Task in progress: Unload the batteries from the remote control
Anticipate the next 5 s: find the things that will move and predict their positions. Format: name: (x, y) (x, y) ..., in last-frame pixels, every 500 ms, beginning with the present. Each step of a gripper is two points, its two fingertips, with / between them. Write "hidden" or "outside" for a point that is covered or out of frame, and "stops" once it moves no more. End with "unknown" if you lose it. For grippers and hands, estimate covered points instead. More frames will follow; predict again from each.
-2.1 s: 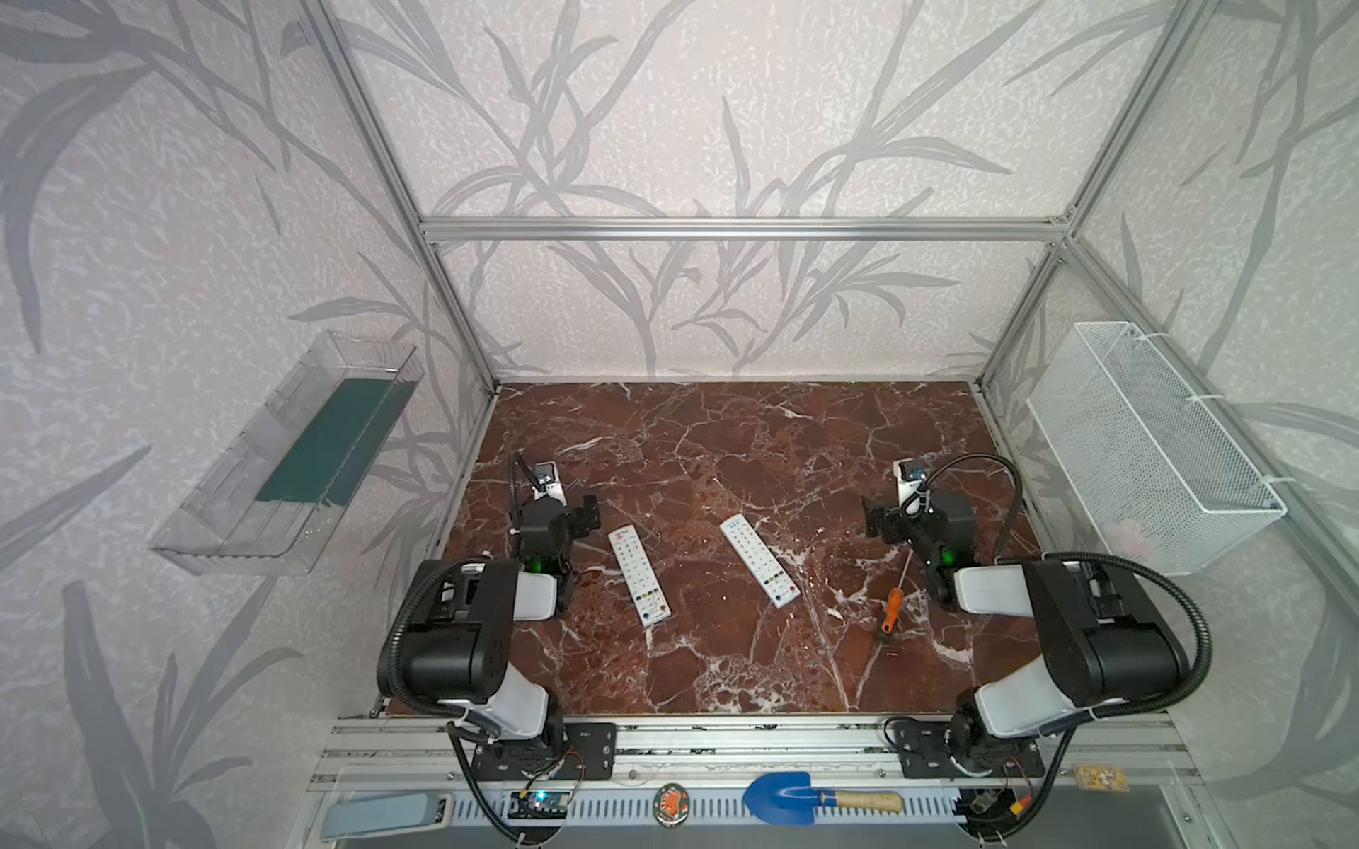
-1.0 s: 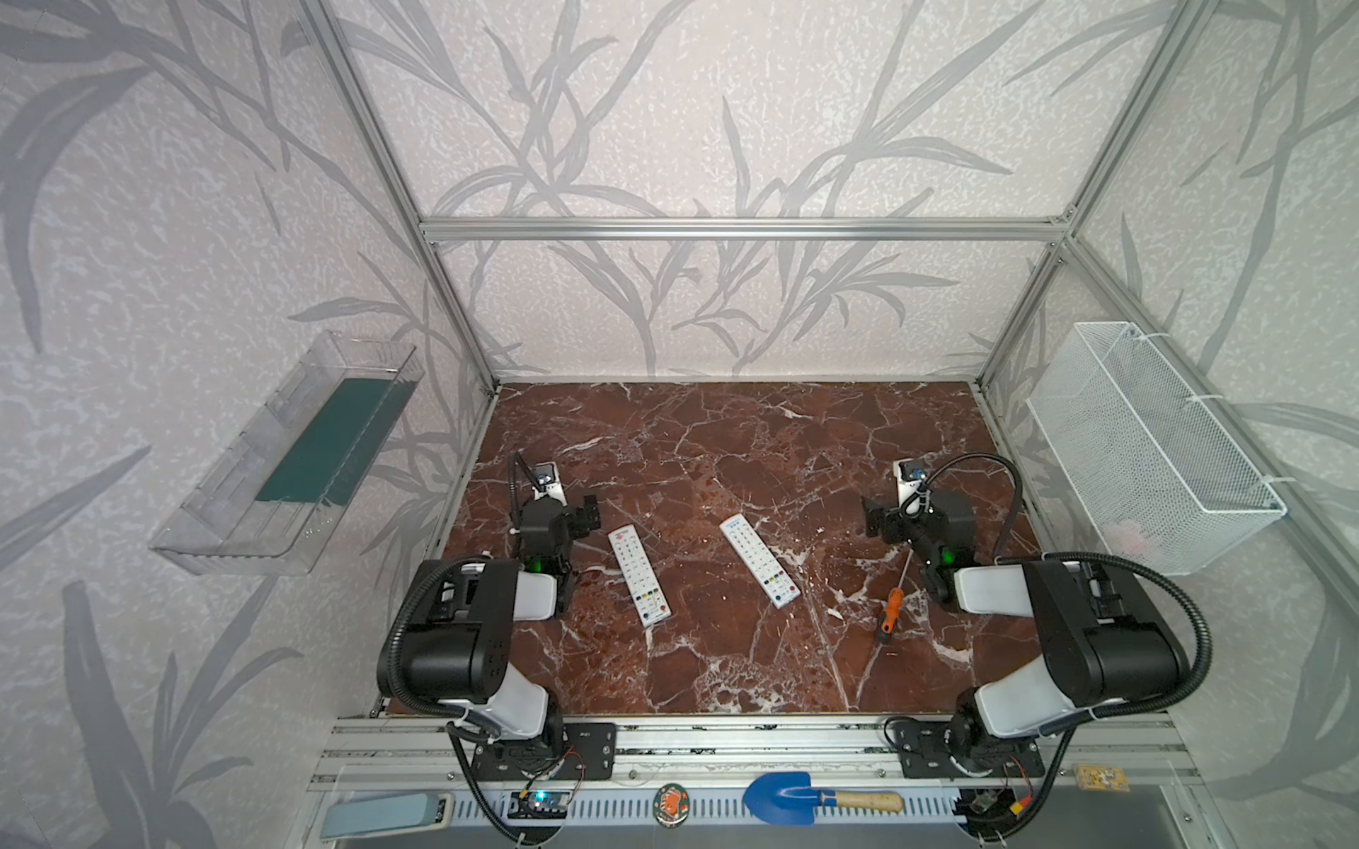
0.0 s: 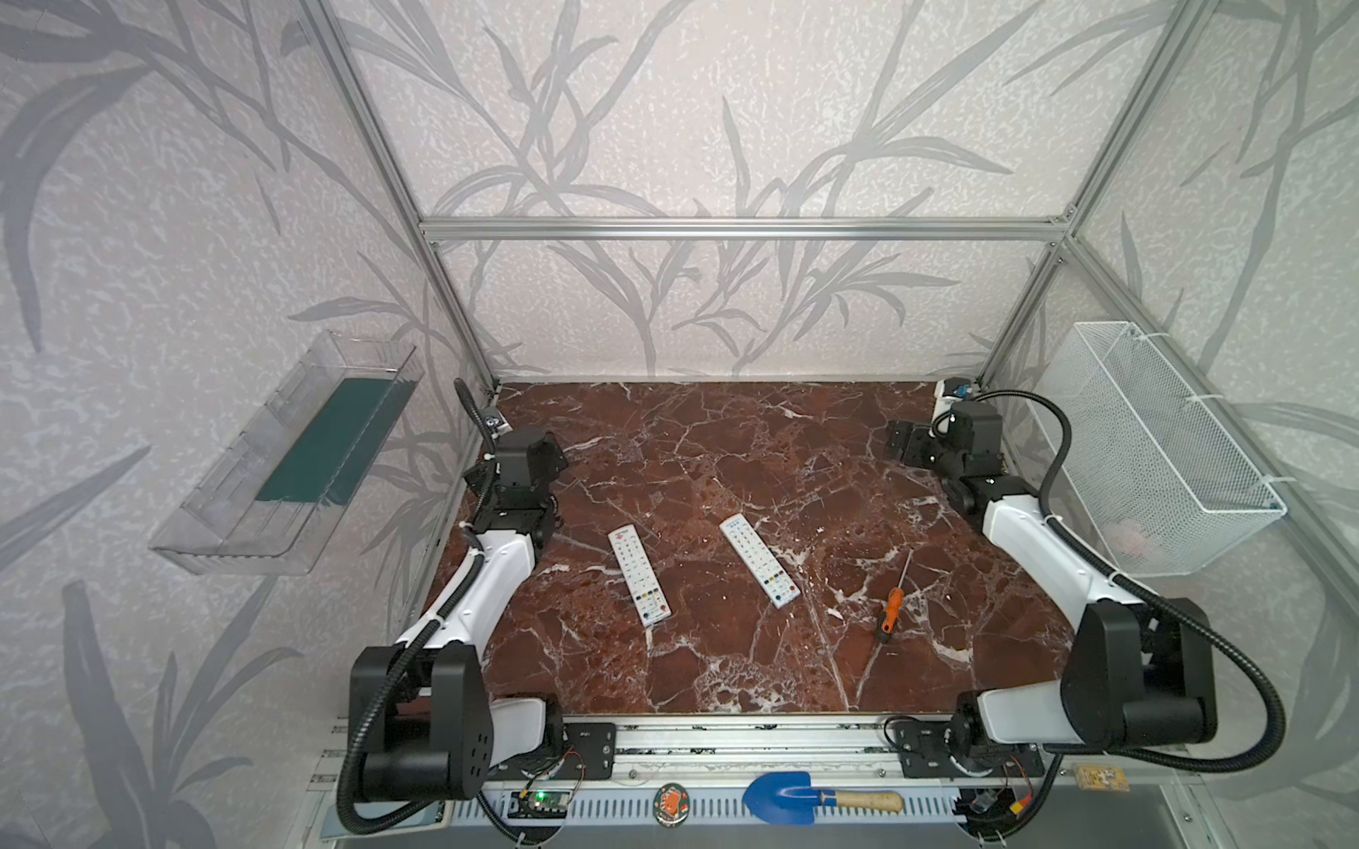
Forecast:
white remote control: (760, 560) (760, 560) (760, 560) (760, 560) (760, 560) (760, 560) (761, 554) (750, 531) (730, 495) stops
left gripper: (567, 458)/(552, 435) (608, 463)/(595, 435) (646, 464)/(631, 437) (658, 469)/(641, 444) (658, 472)/(640, 448) (658, 475)/(639, 452) (659, 478)/(640, 454) (674, 472)/(655, 449) (699, 456)/(682, 435) (718, 456)/(702, 439) (723, 457)/(708, 443)
right gripper: (886, 446)/(894, 422) (823, 447)/(838, 421) (767, 525)/(791, 500) (756, 578)/(783, 556) (759, 583)/(787, 564) (762, 588)/(790, 571) (764, 584)/(790, 569) (754, 563)/(780, 550) (735, 529)/(760, 518) stops

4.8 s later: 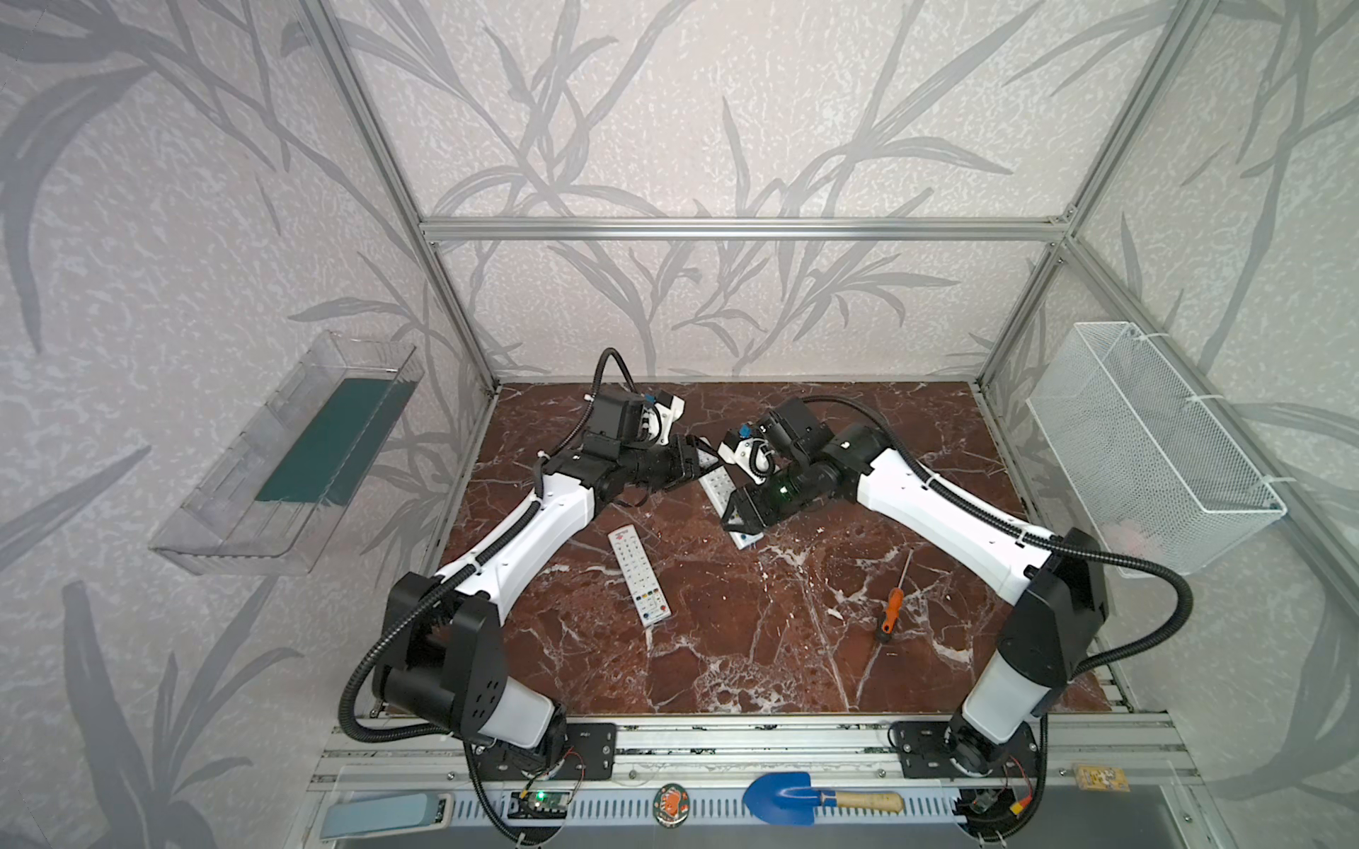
white remote control: (726, 492) (724, 488) (729, 492) (739, 479) (748, 465) (751, 466) (756, 469) (756, 469) (762, 463) (771, 501) (745, 516)
small white battery cover: hidden hidden hidden hidden hidden hidden hidden hidden (737, 467) (747, 516) (722, 535)
left gripper: (722, 458)/(707, 441) (724, 454)/(709, 446) (724, 461)/(711, 451) (724, 466)/(717, 451) (725, 469)/(723, 450) (729, 469)/(728, 448) (735, 471)/(739, 450) (735, 475)/(737, 452) (741, 482)/(741, 450) (720, 450)/(716, 435) (739, 503)/(733, 488)
right gripper: (726, 524)/(754, 514) (724, 522)/(752, 512) (736, 508)/(760, 499) (769, 510)/(793, 501) (797, 512)/(820, 500) (790, 495)/(802, 477) (781, 486)/(785, 465) (778, 481)/(780, 465) (788, 467)/(788, 454) (798, 497)/(794, 482) (779, 505)/(779, 492)

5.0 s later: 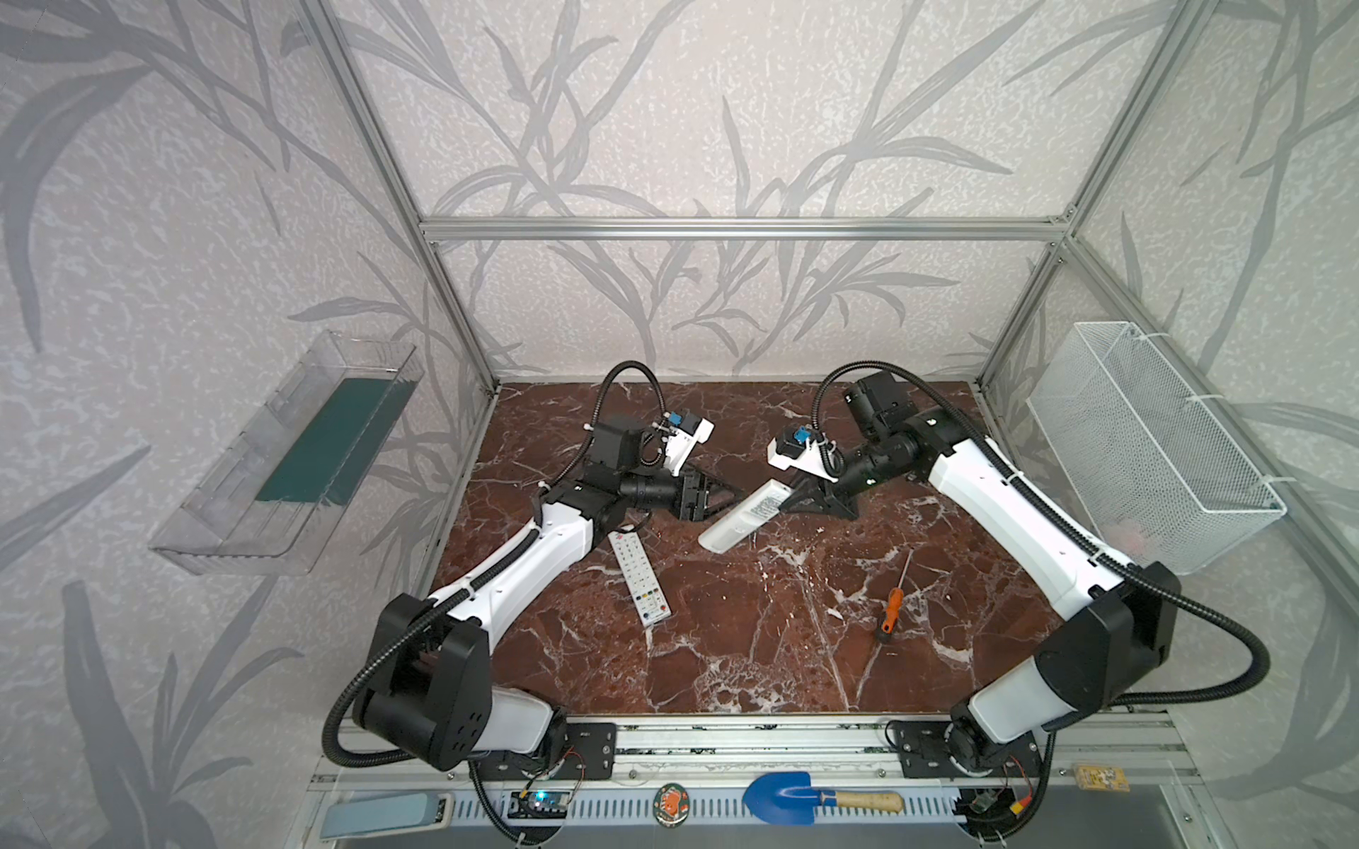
white remote control: (745, 516) (734, 524) (726, 527) (726, 529) (715, 474) (710, 439) (709, 433) (709, 433) (733, 446) (737, 471) (740, 495)
small white battery cover: (722, 535) (713, 544) (705, 548) (706, 557) (716, 508) (723, 472) (723, 464) (722, 463) (753, 471) (760, 491) (766, 512)
left gripper: (739, 503)/(733, 488) (756, 506)/(752, 493) (760, 515)/(754, 507) (758, 507)/(749, 501) (724, 444)/(716, 439) (708, 404)/(699, 403) (706, 398)/(697, 398) (707, 399)/(699, 399) (687, 436)/(691, 416) (705, 459)/(704, 445) (723, 483)/(717, 474)
right gripper: (779, 505)/(779, 492) (768, 512)/(768, 497) (760, 514)/(761, 499) (762, 520)/(768, 499) (792, 449)/(787, 431) (753, 477)/(743, 459) (729, 484)/(731, 468) (711, 482)/(728, 469) (746, 496)/(762, 481) (757, 515)/(771, 498) (768, 534)/(780, 515)

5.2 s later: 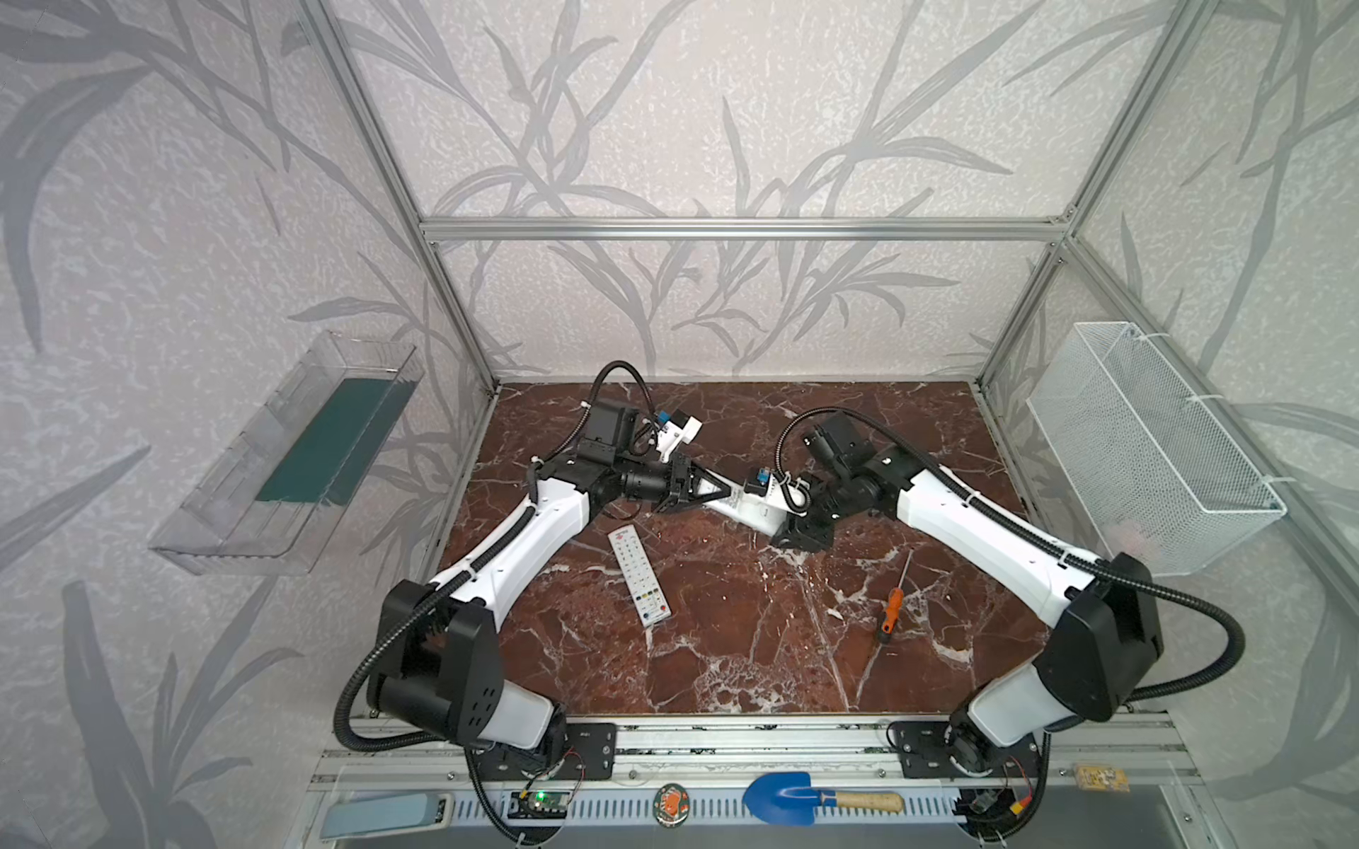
white remote control: (741, 505) (743, 506) (745, 507) (762, 524) (758, 535) stops
small white battery cover: (769, 520) (773, 520) (776, 517) (789, 535) (786, 548) (786, 548) (786, 548) (786, 548) (786, 548) (787, 546) (792, 538)
left gripper: (730, 492)/(722, 486) (730, 495)/(721, 488) (733, 498)/(724, 490) (751, 513)/(740, 507) (747, 522)/(737, 516) stops
right gripper: (773, 541)/(784, 522) (786, 527)/(799, 509) (813, 479)/(814, 468) (778, 521)/(797, 525) (771, 535)/(792, 537) (771, 533)/(792, 537) (769, 533)/(792, 537) (769, 533)/(792, 537) (769, 535)/(792, 539) (777, 537)/(796, 536) (797, 537)/(806, 531)

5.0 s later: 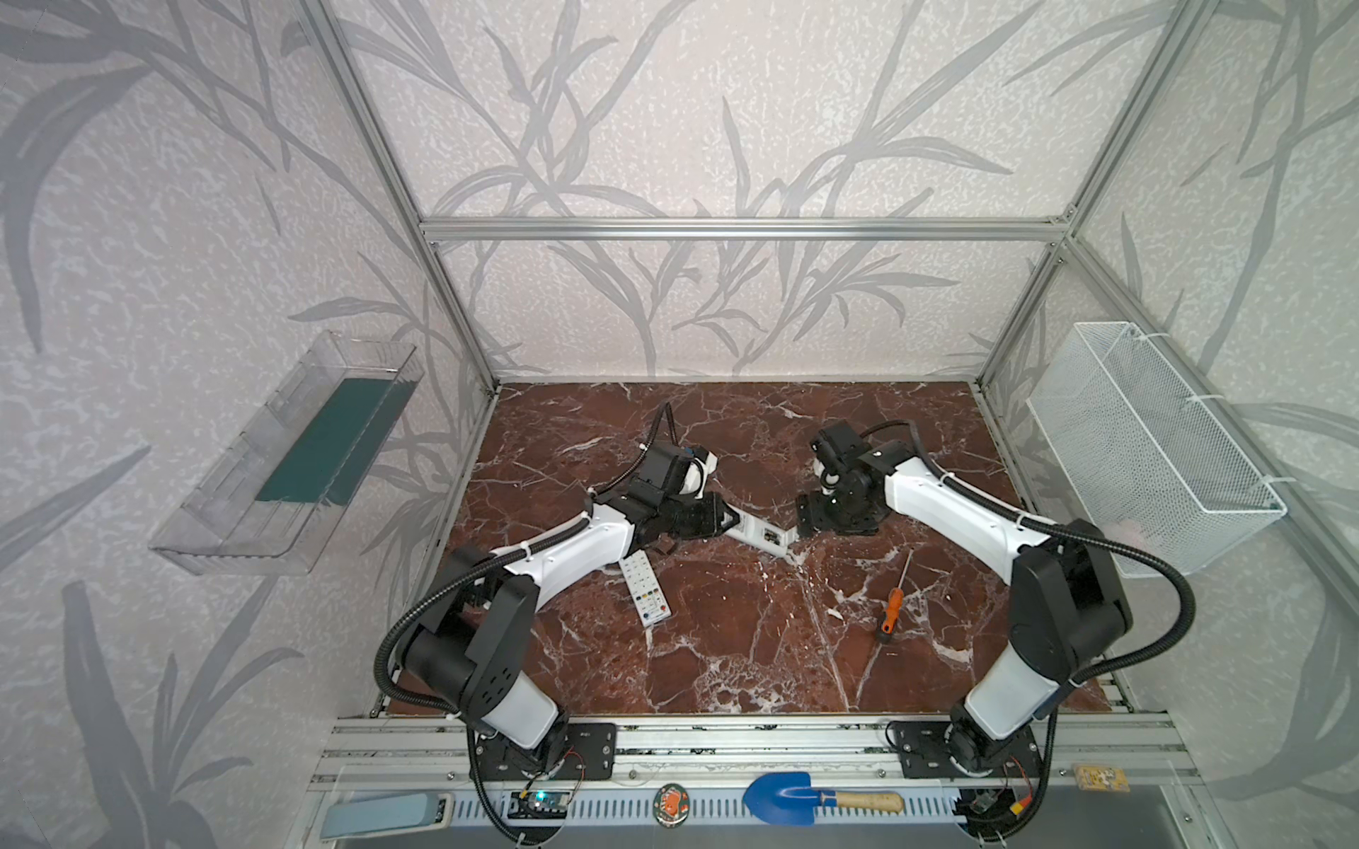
small white battery cover: (792, 537) (788, 536) (780, 535) (783, 534) hidden hidden hidden (824, 535) stops
left gripper: (741, 520)/(733, 512) (738, 517)/(730, 510) (737, 516)/(728, 509) (737, 516)/(728, 509) (736, 516)/(728, 509) (735, 516)/(726, 509) (733, 516)/(724, 509) (730, 516)/(722, 509) (724, 522)/(715, 516) (714, 540)/(707, 529) (713, 539)/(703, 522)
right gripper: (798, 537)/(807, 531) (787, 533)/(799, 531) (775, 534)/(788, 534) (776, 536)/(790, 536) (795, 530)/(808, 530) (818, 522)/(830, 522) (807, 531)/(822, 529) (809, 529)/(837, 524) (865, 563)/(897, 562) (868, 584)/(903, 589) (869, 595)/(905, 601)

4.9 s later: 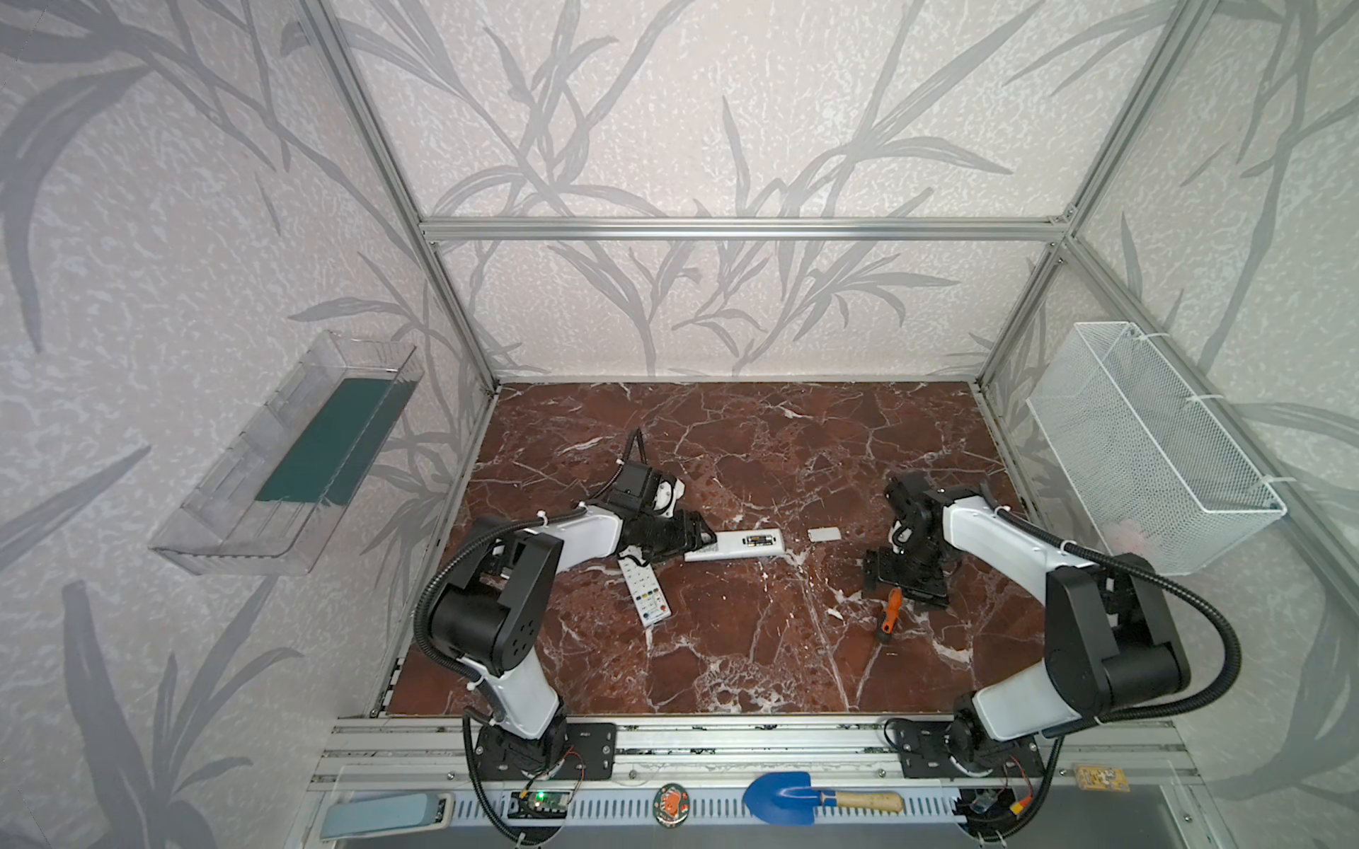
orange-handled screwdriver: (896, 599) (896, 602) (896, 607) (876, 554) (799, 525) (755, 506) (752, 500) (747, 493) (744, 466) (747, 440) (748, 430)
left gripper: (716, 541)/(705, 524) (703, 531)/(694, 512) (694, 524)/(686, 503) (697, 505)/(686, 483) (709, 472)/(698, 457) (721, 455)/(711, 444) (724, 457)/(716, 447) (724, 458)/(717, 451) (711, 440)/(706, 434) (706, 424)/(702, 417) (707, 416)/(703, 410)
right gripper: (866, 592)/(905, 599) (879, 606)/(905, 610) (888, 616)/(905, 618) (867, 565)/(884, 566) (799, 545)/(816, 540) (762, 533)/(777, 523) (759, 524)/(774, 516) (755, 519)/(772, 511) (785, 478)/(793, 467) (785, 451)/(785, 429) (764, 441)/(762, 417)

